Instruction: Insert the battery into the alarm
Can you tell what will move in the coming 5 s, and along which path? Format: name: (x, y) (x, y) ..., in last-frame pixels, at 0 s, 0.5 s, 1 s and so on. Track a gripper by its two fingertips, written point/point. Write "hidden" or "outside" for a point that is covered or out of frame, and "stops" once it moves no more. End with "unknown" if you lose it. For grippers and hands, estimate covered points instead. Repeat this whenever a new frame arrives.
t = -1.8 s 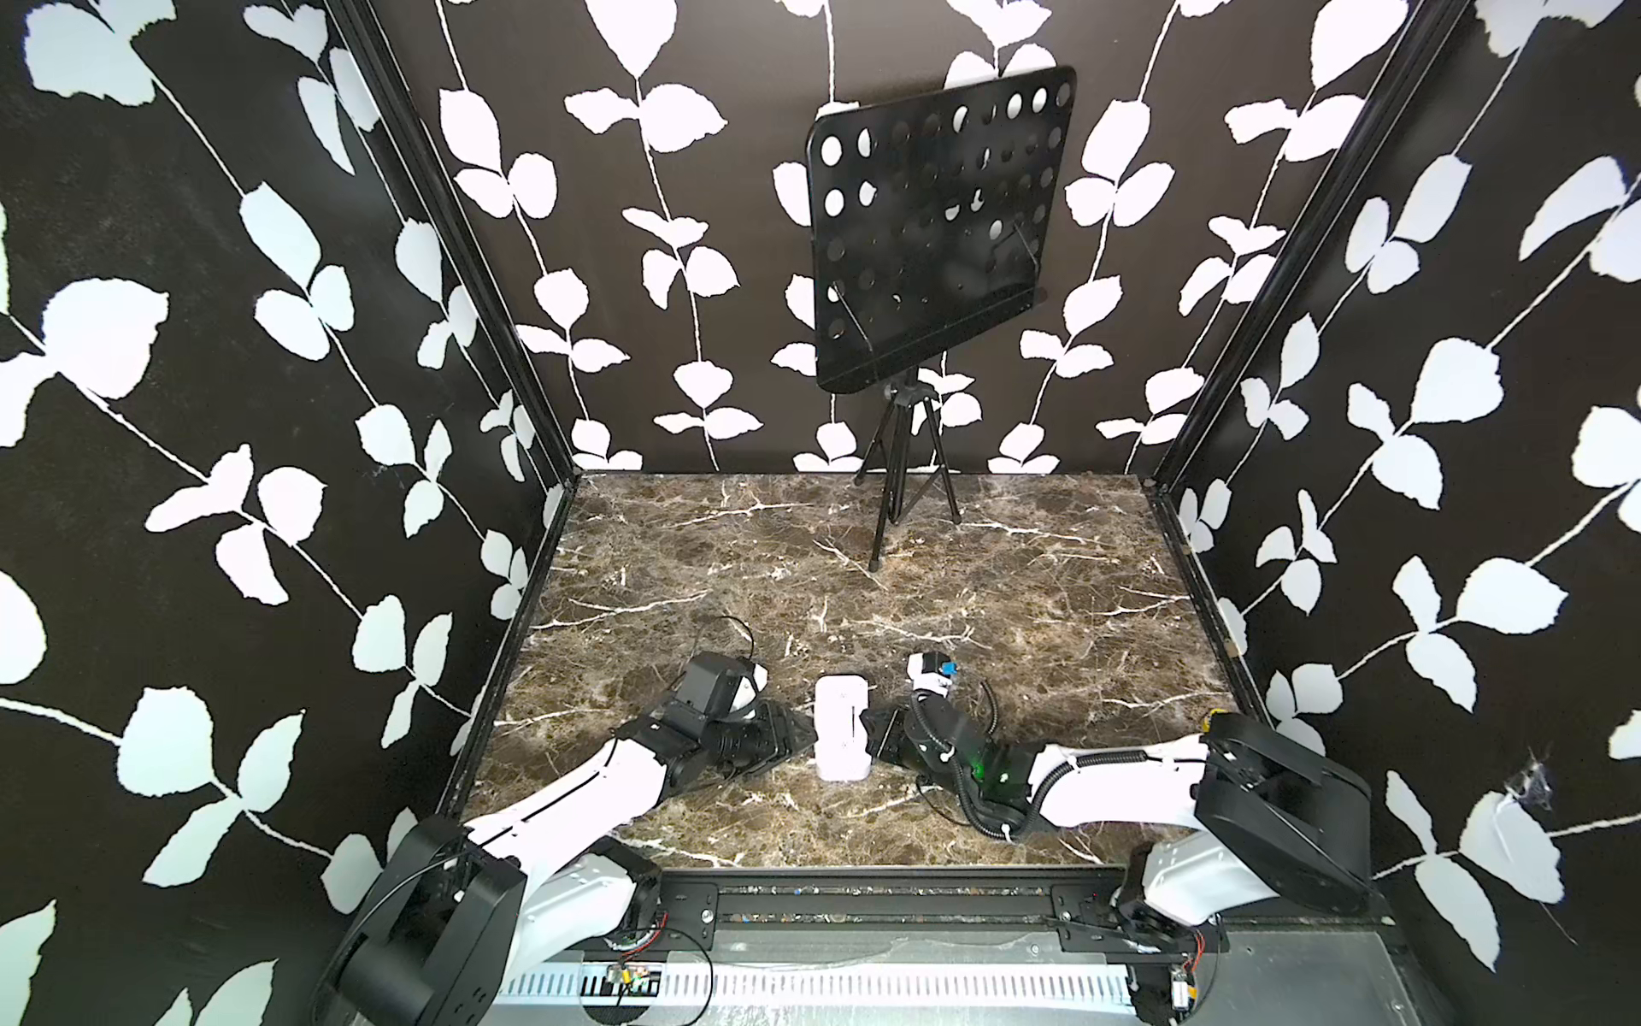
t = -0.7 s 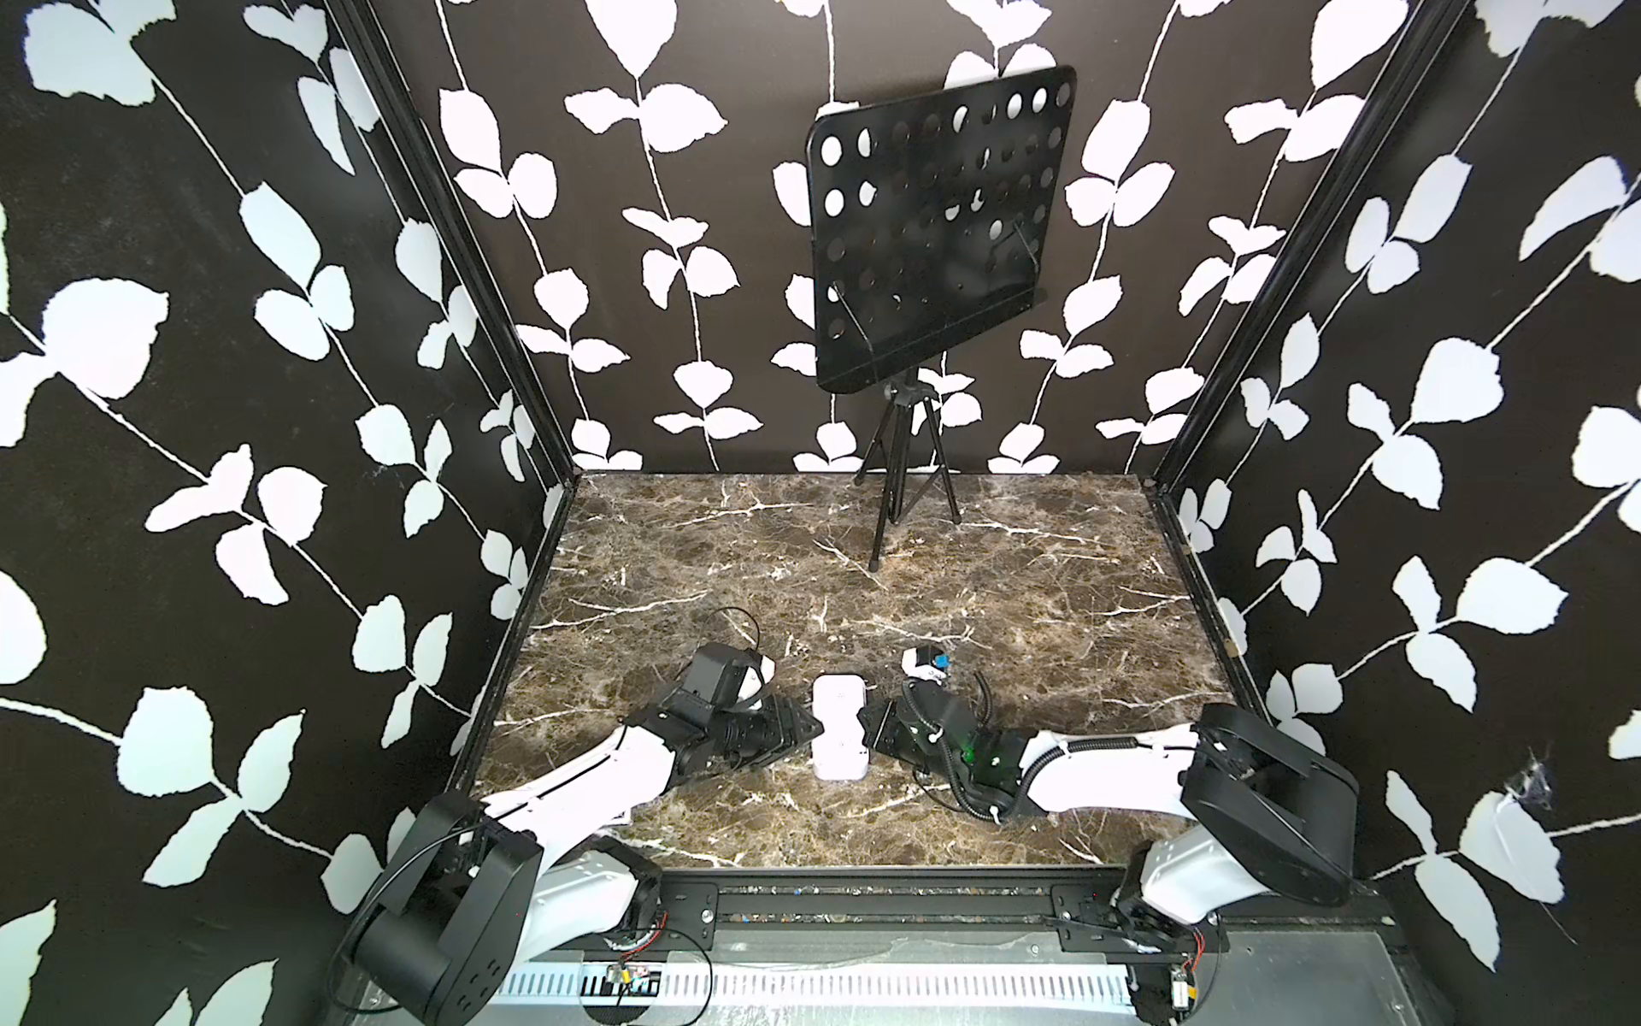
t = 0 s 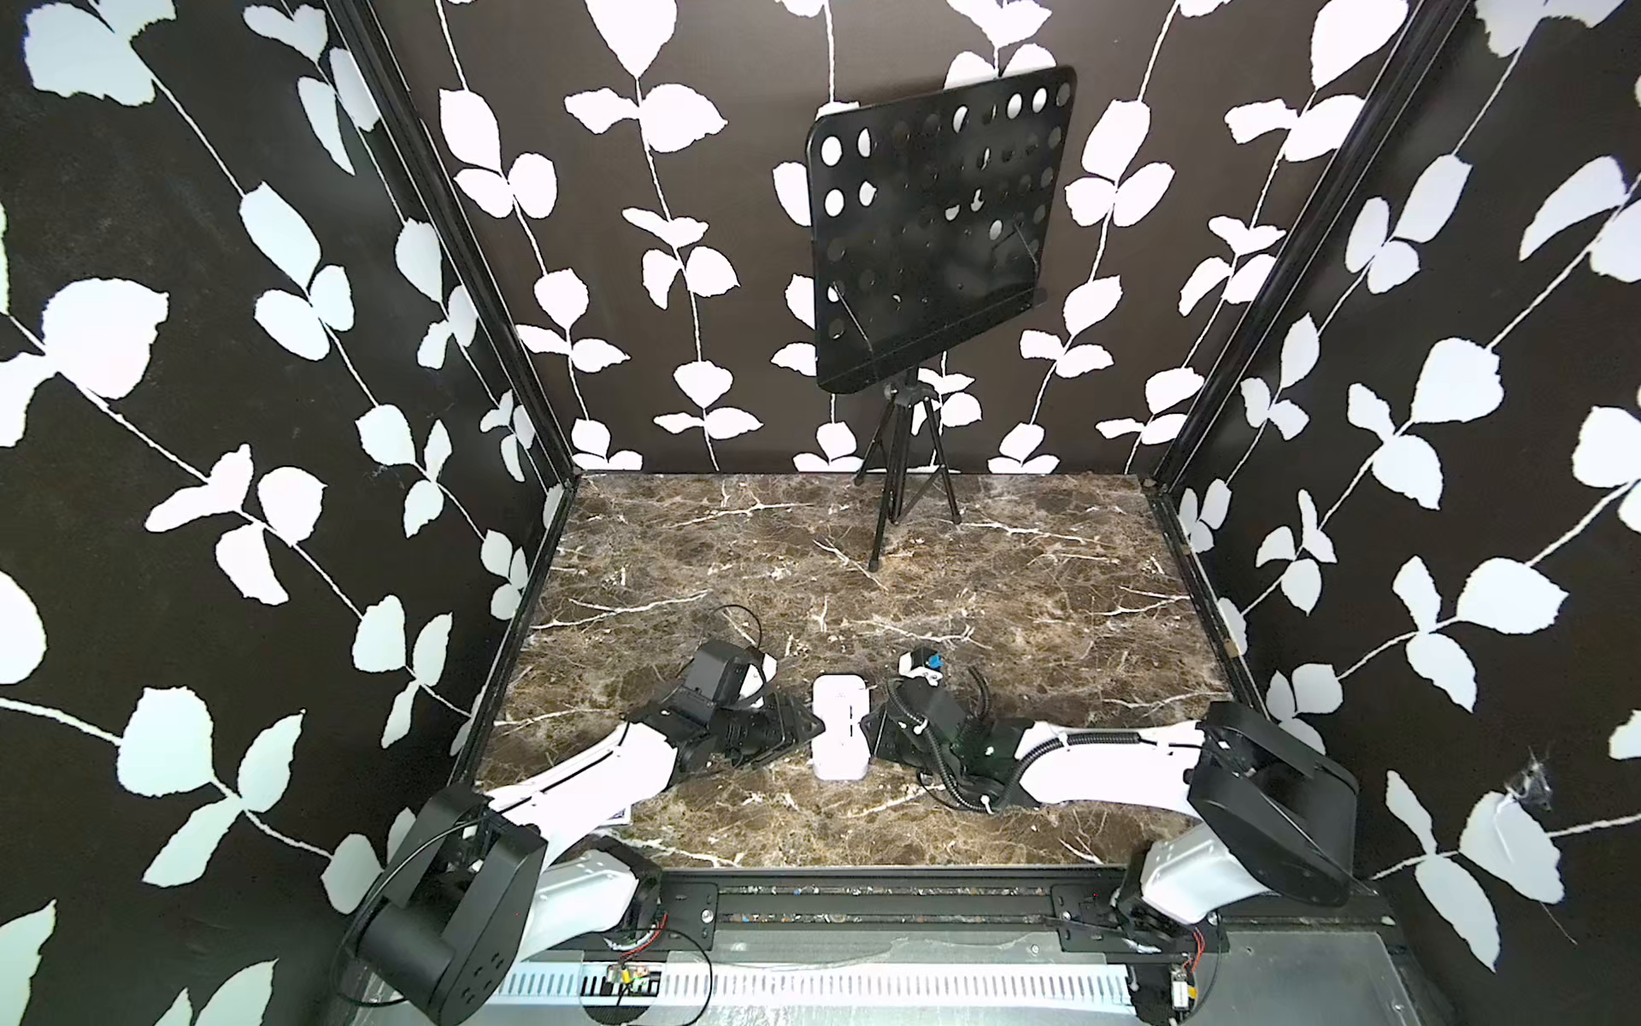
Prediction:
left gripper: (826, 728)/(823, 721) (831, 718)/(826, 710) (833, 716)/(828, 708) (836, 713)/(831, 705) (836, 713)/(831, 705) (838, 713)/(833, 705) (837, 714)/(832, 706) (833, 716)/(828, 708) (830, 712)/(824, 704) (811, 696)/(804, 686) (780, 701)/(771, 686)
right gripper: (864, 741)/(859, 718) (859, 738)/(852, 715) (862, 728)/(856, 708) (859, 728)/(854, 708) (862, 728)/(856, 705) (862, 726)/(856, 703) (861, 725)/(855, 702) (854, 724)/(850, 700) (843, 728)/(840, 701) (826, 739)/(824, 705) (808, 737)/(794, 711)

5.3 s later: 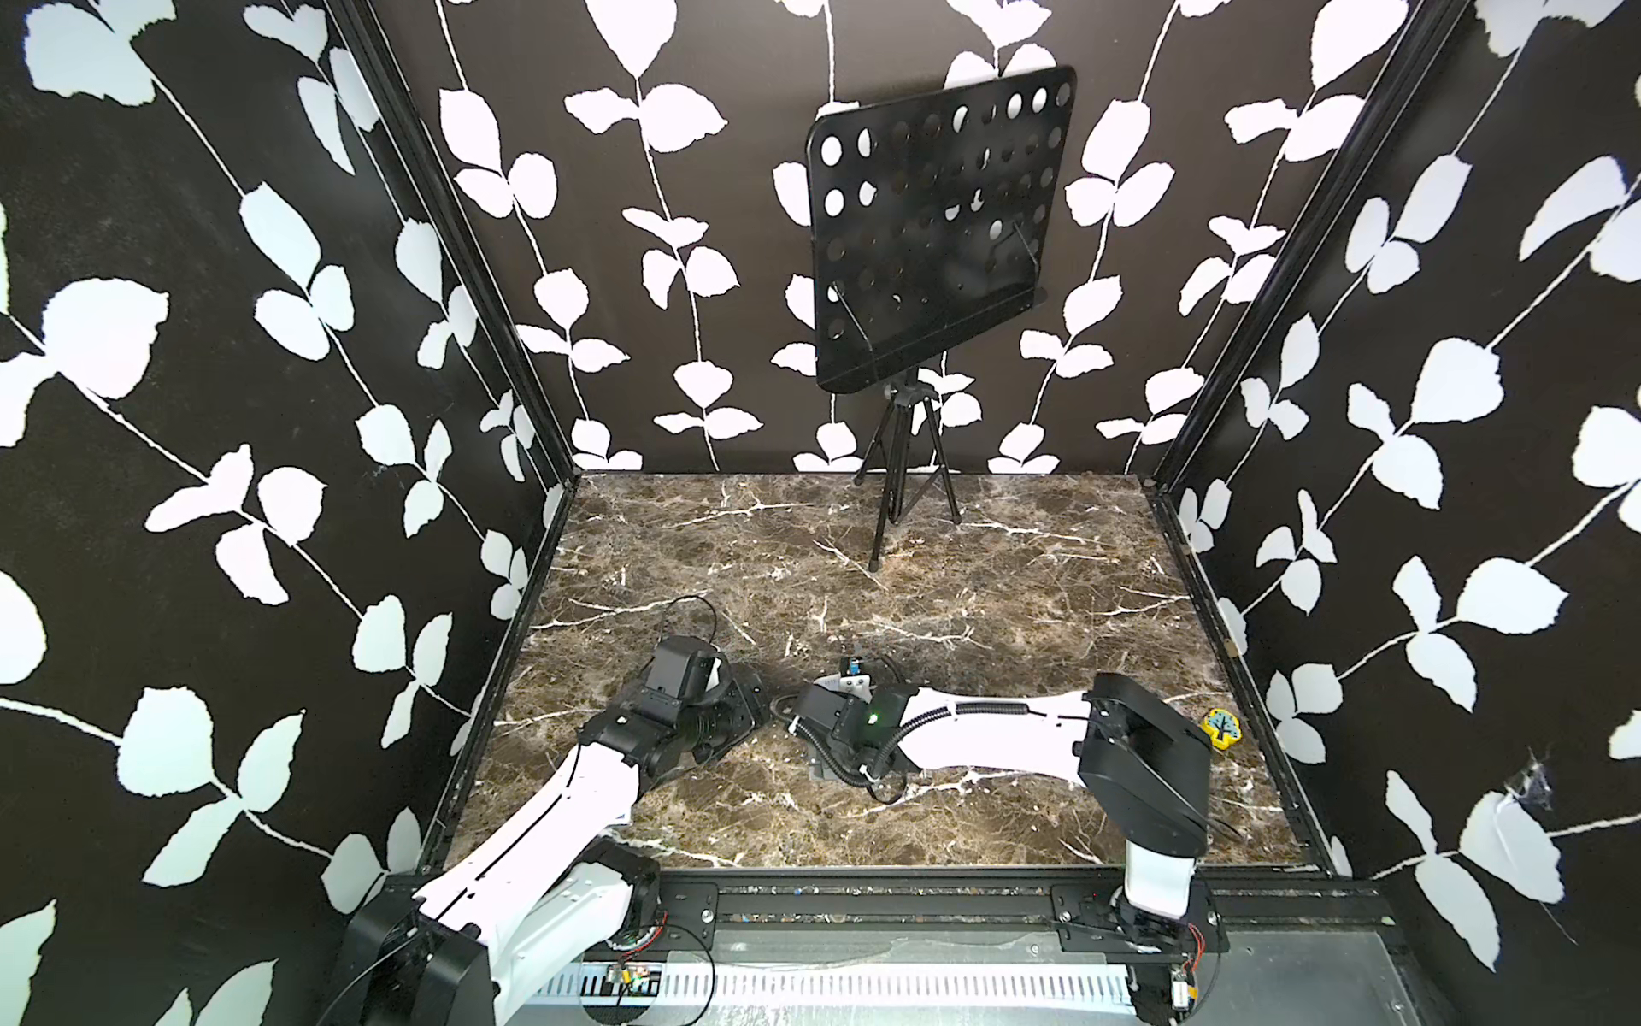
white digital alarm clock: (838, 728) (846, 726) (831, 708) (826, 703) (791, 721) (766, 732) (782, 732) (812, 735) stops
left gripper: (769, 711)/(759, 693) (779, 705)/(772, 690) (820, 685)/(813, 675) (818, 680)/(811, 670) (797, 699)/(763, 695) (799, 714)/(749, 708) (843, 725)/(802, 709) (893, 727)/(851, 709) (845, 676)/(799, 670) (723, 651)/(664, 649) (683, 635)/(615, 635)
right gripper: (800, 739)/(782, 708) (828, 759)/(808, 721) (831, 777)/(818, 736) (826, 770)/(811, 732) (903, 742)/(885, 707) (981, 726)/(968, 693) (1022, 734)/(1021, 702) (1044, 736)/(1042, 701) (1055, 706)/(1053, 673) (1052, 674)/(1050, 643) (1054, 663)/(1054, 633)

